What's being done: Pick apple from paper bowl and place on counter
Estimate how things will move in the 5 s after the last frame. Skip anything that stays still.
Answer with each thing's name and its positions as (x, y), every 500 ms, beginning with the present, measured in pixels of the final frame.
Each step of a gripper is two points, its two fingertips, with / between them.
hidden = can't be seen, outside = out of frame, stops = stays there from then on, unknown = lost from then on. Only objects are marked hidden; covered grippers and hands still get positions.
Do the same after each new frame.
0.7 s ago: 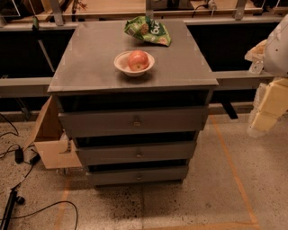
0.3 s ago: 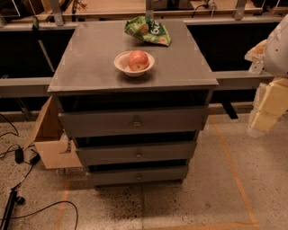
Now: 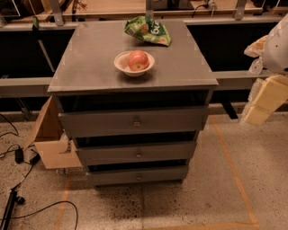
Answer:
robot gripper: (246, 124)/(245, 53) (217, 87)/(233, 29) (189, 70)/(211, 23) (161, 63)/(182, 25) (149, 60)/(170, 26) (143, 60)/(159, 36) (139, 60)/(153, 41) (135, 60)/(148, 43) (131, 61)/(144, 44) (126, 65)/(138, 49) (122, 66)/(132, 53)

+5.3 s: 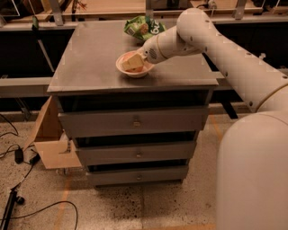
red apple: (133, 63) (136, 53) (140, 44) (143, 41) (146, 38) (148, 38) (148, 44) stops
robot gripper: (122, 66)/(128, 55) (125, 56)/(131, 45) (128, 46)/(135, 35) (132, 43)/(137, 33) (135, 40)/(140, 31) (137, 39)/(141, 31) (137, 45)/(141, 36) (136, 46)/(141, 36) (135, 48)/(141, 35) (131, 50)/(143, 32) (130, 49)/(143, 30)

